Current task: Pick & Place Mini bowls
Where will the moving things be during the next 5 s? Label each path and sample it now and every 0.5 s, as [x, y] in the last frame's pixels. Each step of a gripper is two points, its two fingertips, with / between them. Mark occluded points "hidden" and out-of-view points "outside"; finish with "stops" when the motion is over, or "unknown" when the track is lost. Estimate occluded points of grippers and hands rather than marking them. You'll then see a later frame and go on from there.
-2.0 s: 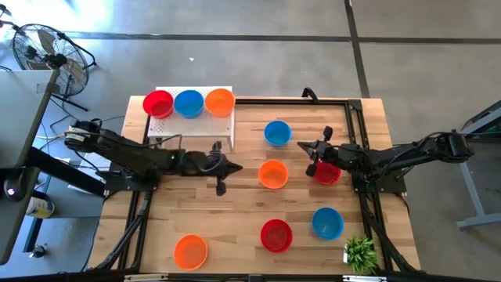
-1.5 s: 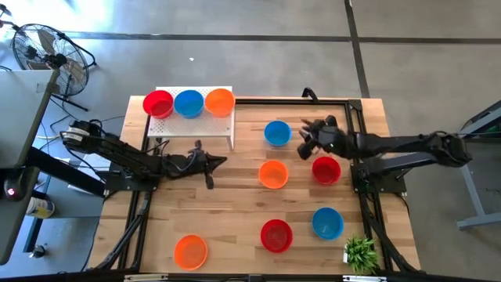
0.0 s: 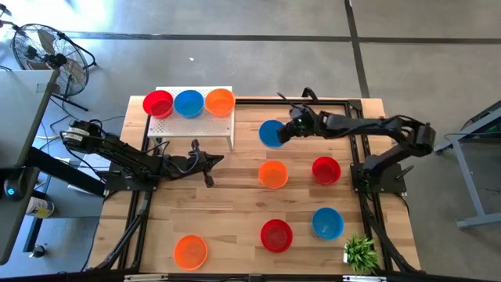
blue mini bowl: [272, 133] [249, 168] [238, 186] [237, 189] [236, 190] [236, 190] [236, 190] [236, 190] [236, 189] [223, 184] [210, 182]
robot's left gripper: [224, 157]/[224, 157] [224, 156]/[224, 156] [223, 155]/[223, 155] [224, 157]/[224, 157] [224, 160]/[224, 160] [232, 171]/[232, 171] [233, 181]/[233, 182] [236, 195]/[236, 201] [233, 201]/[233, 205] [226, 198]/[226, 198] [206, 187]/[206, 187]
robot's right gripper: [283, 129]/[283, 129] [256, 159]/[256, 159] [242, 175]/[242, 175] [238, 177]/[239, 174] [254, 166]/[254, 165] [279, 151]/[279, 151] [289, 152]/[289, 152] stops

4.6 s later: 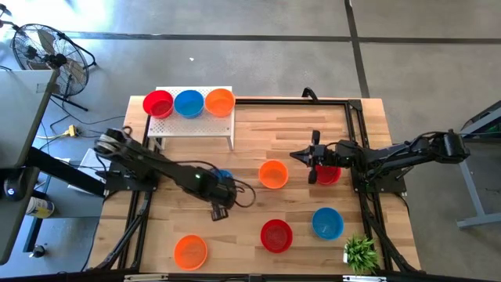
blue mini bowl: [220, 183] [208, 181] [198, 179] [197, 178] [198, 169] [197, 155] [194, 132] [191, 109] [186, 99] stops
robot's left gripper: [224, 196]/[224, 196] [207, 191]/[207, 191] [202, 189]/[204, 193] [200, 188]/[203, 195] [203, 193]/[203, 193] [202, 164]/[202, 165] [201, 119]/[201, 119] [190, 110]/[190, 110] [191, 105]/[191, 105] stops

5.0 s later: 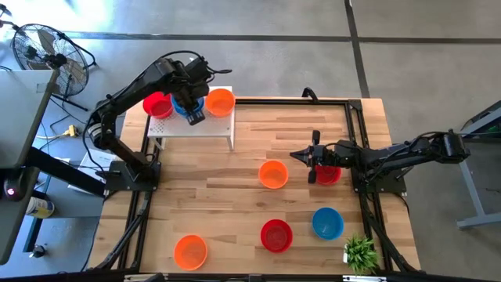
robot's left gripper: [193, 107]/[193, 107] [193, 107]/[193, 107] [193, 108]/[193, 108] [194, 108]/[194, 109] [192, 109]/[193, 111] [190, 108]/[192, 112] [198, 108]/[198, 109] [226, 144]/[226, 144] [236, 170]/[236, 170] [228, 163]/[228, 163] [228, 165]/[228, 165]
robot's right gripper: [290, 154]/[290, 154] [290, 155]/[290, 155] [290, 155]/[290, 155] [290, 155]/[290, 155] [290, 155]/[290, 155] [290, 155]/[290, 155] [290, 155]/[290, 155] [290, 154]/[290, 154] [291, 153]/[291, 153] [294, 162]/[296, 158] [284, 171]/[288, 168]

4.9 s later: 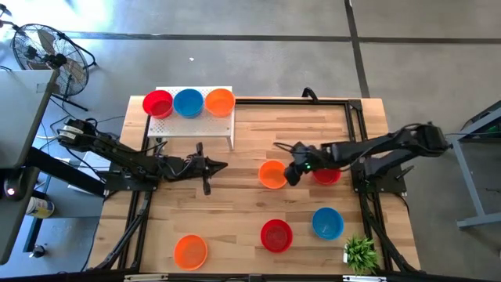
orange mini bowl: [273, 174] [272, 179] [250, 184] [235, 181] [228, 178] [229, 179] [230, 178] [229, 178] [228, 177] [227, 168] [224, 136]
robot's left gripper: [228, 165]/[228, 165] [228, 166]/[228, 166] [228, 166]/[228, 166] [228, 166]/[228, 166] [228, 169]/[228, 169] [229, 173]/[229, 173] [230, 178]/[230, 178] [232, 188]/[233, 194] [230, 188]/[231, 193] [234, 184]/[234, 185] [238, 124]/[238, 124]
robot's right gripper: [286, 170]/[289, 166] [281, 172]/[282, 171] [259, 172]/[259, 172] [238, 169]/[238, 169] [238, 168]/[238, 166] [258, 169]/[258, 169] [276, 160]/[276, 160] stops

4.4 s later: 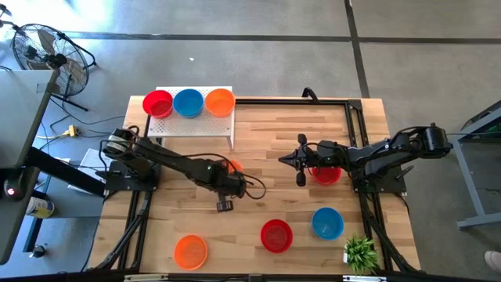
orange mini bowl: [228, 174] [225, 143] [221, 111] [220, 98] stops
robot's left gripper: [231, 187]/[231, 187] [241, 139]/[241, 139] [225, 97]/[225, 97] [228, 101]/[228, 101] [228, 102]/[228, 102] [228, 105]/[228, 105] [225, 105]/[226, 107] [224, 103]/[226, 107] [232, 100]/[232, 100] [241, 130]/[241, 130] [240, 142]/[240, 143]

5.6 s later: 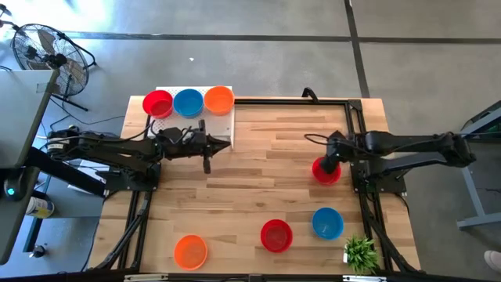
red mini bowl: [326, 171] [328, 169] [330, 166] [326, 167] [302, 171] [279, 174] [255, 179] [239, 185] stops
robot's left gripper: [230, 143]/[231, 143] [230, 144]/[231, 144] [231, 144]/[231, 144] [230, 144]/[231, 144] [231, 144]/[231, 144] [231, 144]/[231, 144] [231, 144]/[231, 144] [230, 144]/[230, 145] [231, 149]/[231, 150] [230, 154]/[230, 154] [228, 163]/[228, 163]
robot's right gripper: [324, 158]/[331, 152] [329, 166]/[334, 162] [324, 159]/[328, 156] [326, 158]/[334, 154] [327, 165]/[328, 165] [298, 161]/[298, 161] [261, 170]/[261, 170] [244, 174]/[245, 172] [254, 171]/[254, 171] [279, 154]/[279, 154] [295, 157]/[295, 157]

